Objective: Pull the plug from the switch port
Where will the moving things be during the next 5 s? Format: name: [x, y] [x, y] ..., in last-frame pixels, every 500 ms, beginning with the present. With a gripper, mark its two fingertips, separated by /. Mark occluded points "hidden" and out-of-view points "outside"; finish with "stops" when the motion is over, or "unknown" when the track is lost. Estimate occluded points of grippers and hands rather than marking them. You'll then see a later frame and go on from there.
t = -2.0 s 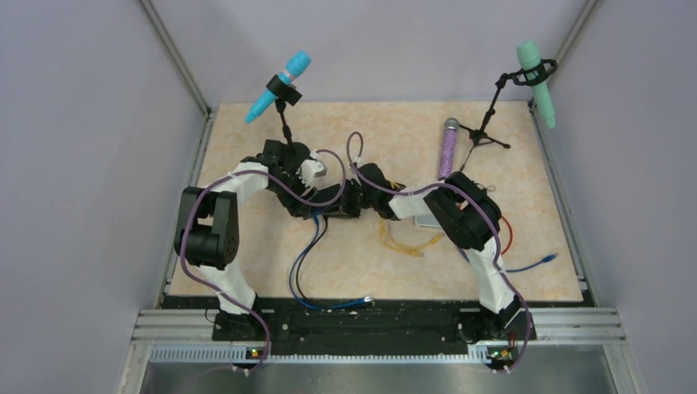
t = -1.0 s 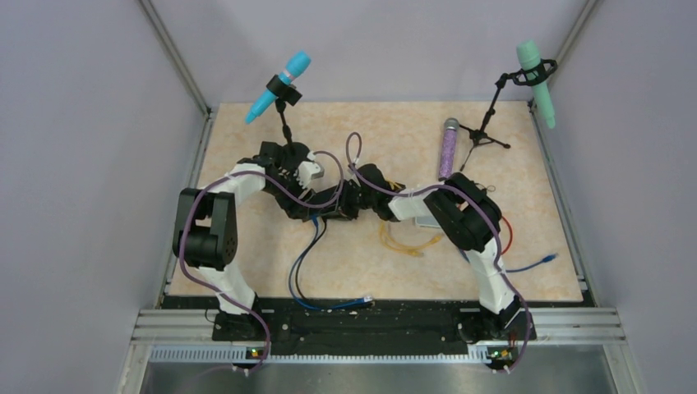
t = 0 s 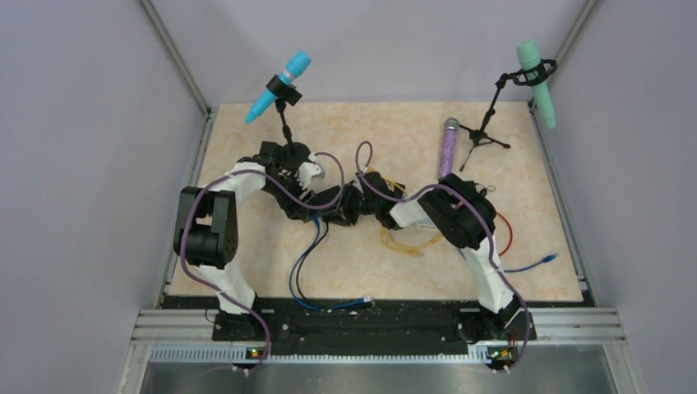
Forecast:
black ethernet cable: [318, 276] [318, 276] [318, 276] [318, 276] [320, 276] [321, 278] [323, 279] [326, 279] [332, 274] [357, 257] [384, 220]
robot's left gripper: [300, 205]/[308, 220] [302, 206]/[309, 220] [302, 206]/[310, 220] [302, 206]/[310, 220] [302, 207]/[311, 219] [302, 215]/[311, 225] [306, 218]/[315, 228] [307, 219]/[316, 228] [306, 217]/[319, 230] [297, 209]/[312, 224] [275, 172]/[299, 189]
robot's right gripper: [319, 214]/[322, 218] [321, 215]/[323, 218] [322, 214]/[324, 217] [324, 215]/[324, 215] [323, 214]/[323, 215] [324, 221]/[324, 221] [325, 231]/[325, 231] [332, 223]/[332, 223] [337, 209]/[338, 209] [356, 184]/[357, 184] [387, 159]/[388, 159]

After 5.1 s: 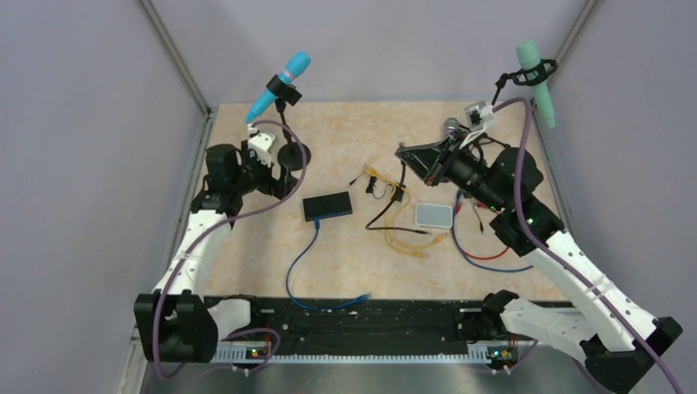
black ethernet cable: [391, 210] [407, 216] [386, 228] stops
robot's left gripper: [272, 165]/[297, 179] [251, 161]/[279, 158] [254, 152]/[281, 152] [257, 159]/[284, 159] [247, 162]/[275, 159] [237, 163]/[266, 155] [236, 163]/[265, 154] [241, 162]/[270, 156] [247, 162]/[275, 156] [256, 155]/[280, 149] [258, 150]/[281, 143]
robot's right gripper: [399, 149]/[400, 149] [403, 135]/[403, 135] [371, 174]/[371, 174] [385, 154]/[388, 156] [394, 152]/[407, 155] [411, 211]/[421, 214] [400, 234]/[406, 235] [392, 246]/[398, 247] [406, 214]/[416, 215] [405, 198]/[416, 199] [392, 194]/[402, 194]

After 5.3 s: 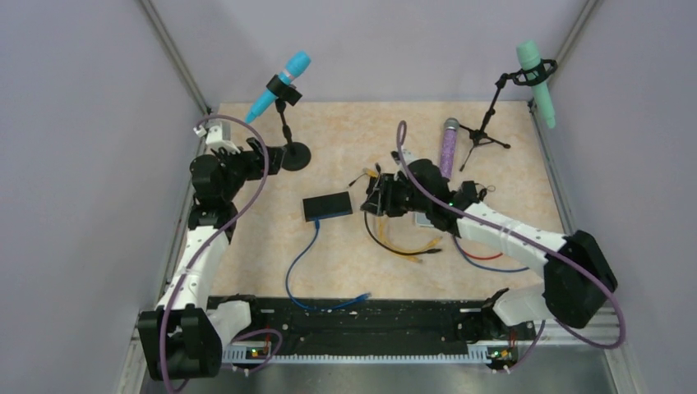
robot's left gripper: [259, 151]/[283, 147] [260, 161]/[286, 159] [250, 165]/[279, 165] [249, 168]/[278, 167] [261, 170]/[288, 172] [301, 194]/[320, 208] [301, 206]/[320, 223] [304, 207]/[322, 225] stops
robot's right gripper: [362, 207]/[372, 207] [315, 229]/[326, 229] [310, 226]/[321, 230] [317, 223]/[319, 225] [322, 227]/[322, 227] [328, 231]/[329, 231] [329, 230]/[330, 230] [329, 231]/[330, 231] [328, 231]/[329, 231] [323, 226]/[328, 228] [323, 218]/[327, 220]

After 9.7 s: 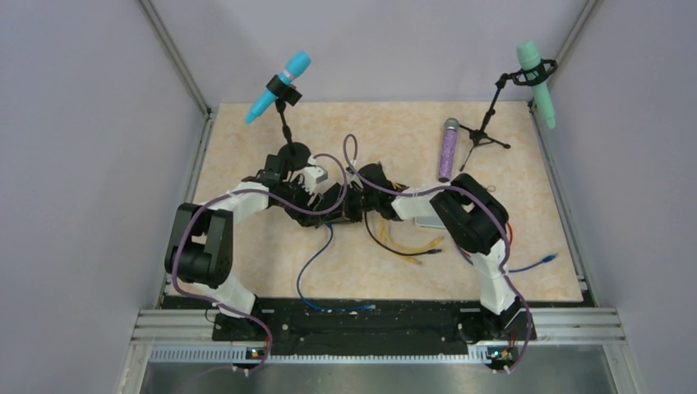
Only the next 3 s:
blue ethernet cable: [322, 281] [322, 282] [322, 282] [329, 286] [346, 277] [373, 243] [373, 223]
robot's left gripper: [309, 211]/[321, 223] [309, 212]/[320, 224] [307, 210]/[319, 222] [306, 208]/[320, 219] [304, 207]/[322, 221] [302, 186]/[323, 202] [287, 173]/[314, 181]
robot's right gripper: [325, 223]/[325, 223] [322, 224]/[325, 225] [323, 223]/[323, 223] [335, 239]/[336, 239] [343, 215]/[343, 215] [379, 172]/[380, 172] [376, 159]/[382, 160]

